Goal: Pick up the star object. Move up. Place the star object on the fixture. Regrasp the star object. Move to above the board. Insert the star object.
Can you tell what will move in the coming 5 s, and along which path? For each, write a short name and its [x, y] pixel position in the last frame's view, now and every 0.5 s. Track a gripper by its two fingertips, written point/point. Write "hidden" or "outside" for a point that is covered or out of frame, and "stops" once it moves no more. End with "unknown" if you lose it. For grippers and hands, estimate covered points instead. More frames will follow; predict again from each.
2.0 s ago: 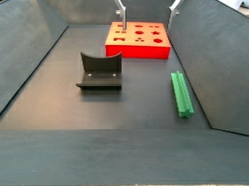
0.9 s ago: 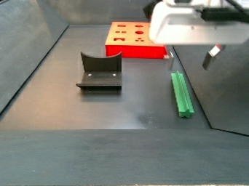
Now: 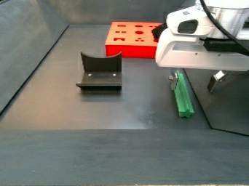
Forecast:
green star-shaped peg: [182, 94] [182, 94] [182, 94] [182, 94] [181, 94] [182, 93] [185, 91] [188, 84] [193, 73] [197, 62] [205, 44]
gripper: [174, 88]/[206, 90] [162, 93]/[192, 95] [160, 94]/[189, 96] [163, 96]/[192, 98] [172, 97]/[185, 97] [173, 95]/[187, 96] [174, 95]/[187, 96] [177, 88]/[191, 89] [179, 78]/[194, 79] [183, 65]/[198, 66] [189, 48]/[206, 50]

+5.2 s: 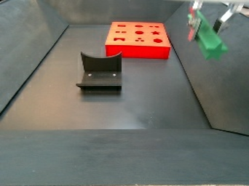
green star-shaped peg: [208, 36] [193, 23] [175, 16] [159, 13] [144, 13] [130, 14] [117, 15] [107, 21] [104, 34] [101, 49] [100, 58]
gripper: [192, 40]/[210, 41] [179, 28]/[196, 29] [163, 21]/[179, 23] [148, 17]/[164, 19] [133, 17]/[149, 19] [121, 17]/[136, 18] [109, 16]/[124, 17] [96, 16]/[111, 17] [94, 29]/[108, 29] [94, 54]/[107, 53] [94, 62]/[106, 62]

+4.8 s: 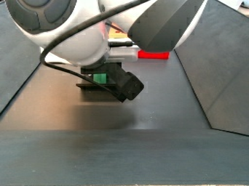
gripper: [94, 61]/[106, 61] [86, 61]/[114, 61] [83, 45]/[112, 44] [80, 25]/[112, 24] outside outside outside outside outside outside outside

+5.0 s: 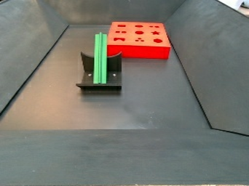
green star-shaped peg: [100, 59] [100, 59] [100, 59] [100, 55] [97, 41] [92, 23] [87, 4] hidden hidden hidden hidden
gripper: outside [87, 25]/[117, 21] [88, 43]/[116, 41] [96, 52]/[108, 51] [92, 33]/[105, 32] [86, 9]/[100, 9] outside outside outside outside outside

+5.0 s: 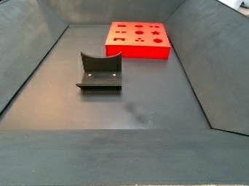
green star-shaped peg: hidden hidden [137, 1] [146, 4] [152, 6] [154, 8] [156, 11] [156, 12] [156, 13] stops
gripper: outside outside outside outside outside outside outside/[163, 0] [154, 1]/[163, 2] [155, 2]/[164, 3] [156, 2]/[164, 3] [157, 2]/[166, 3]

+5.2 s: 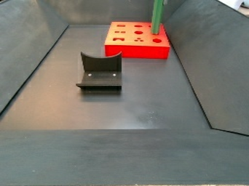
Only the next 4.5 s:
green star-shaped peg: [157, 14] [155, 15] [152, 15] [156, 14] [157, 14] [156, 14] [157, 14] [157, 15] [156, 17] [153, 22]
gripper: [156, 2]/[165, 4] [153, 3]/[162, 4] [150, 3]/[158, 5] [155, 2]/[163, 4] [156, 2]/[164, 4] [155, 2]/[164, 4] [156, 2]/[164, 4] [156, 4]/[165, 6] [154, 12]/[162, 14] [150, 17]/[158, 19]

